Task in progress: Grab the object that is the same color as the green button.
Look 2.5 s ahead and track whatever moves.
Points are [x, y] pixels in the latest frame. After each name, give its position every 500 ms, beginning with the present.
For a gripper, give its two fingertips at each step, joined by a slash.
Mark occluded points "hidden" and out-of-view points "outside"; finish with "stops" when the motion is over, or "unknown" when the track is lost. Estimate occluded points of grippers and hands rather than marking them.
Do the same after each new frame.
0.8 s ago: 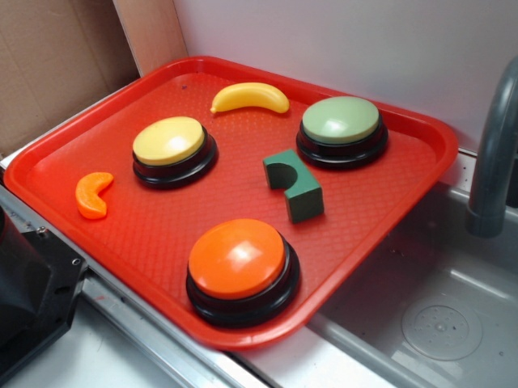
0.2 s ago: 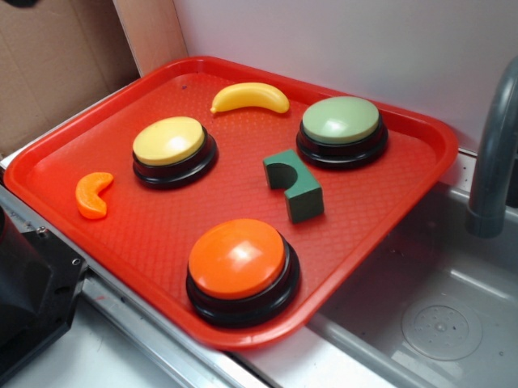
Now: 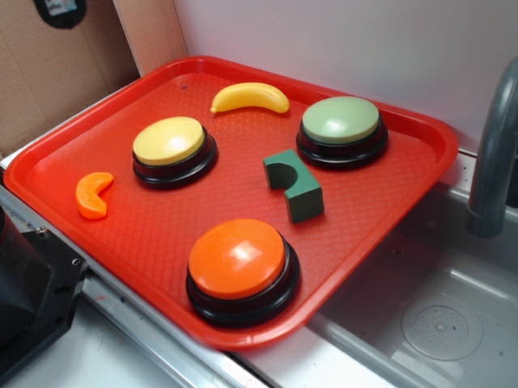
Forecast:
robot's right gripper: outside/[81, 14] outside/[193, 45] [303, 43]/[256, 101] [325, 135]/[266, 176] [339, 173]/[280, 204] [339, 194]/[294, 214]

